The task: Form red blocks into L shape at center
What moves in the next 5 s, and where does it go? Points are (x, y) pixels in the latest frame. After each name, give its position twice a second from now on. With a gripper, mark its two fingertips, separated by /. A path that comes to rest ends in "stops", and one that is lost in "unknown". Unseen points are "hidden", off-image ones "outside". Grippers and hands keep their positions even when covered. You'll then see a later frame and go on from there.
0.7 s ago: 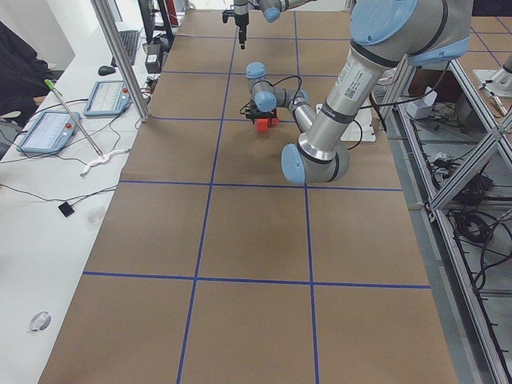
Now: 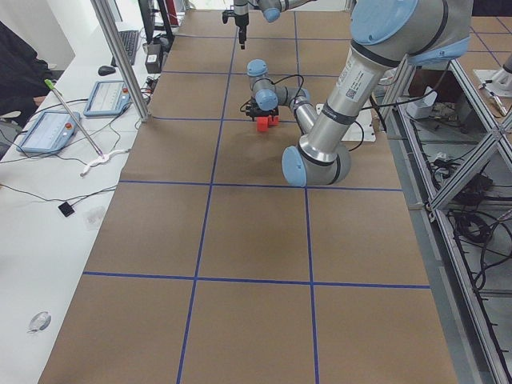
robot's left gripper: (272, 121)/(254, 121) (284, 129)/(266, 126) (275, 159)/(260, 147) (243, 203)/(237, 182) (222, 253)/(225, 227) (218, 263)/(224, 236) (215, 259)/(222, 232) (216, 257)/(221, 230) stops
robot's right gripper: (243, 50)/(244, 42) (243, 50)/(244, 42) (242, 47)/(244, 40) (238, 31)/(240, 24) (242, 12)/(244, 6) (241, 6)/outside (242, 6)/outside (243, 9)/(244, 2) stops

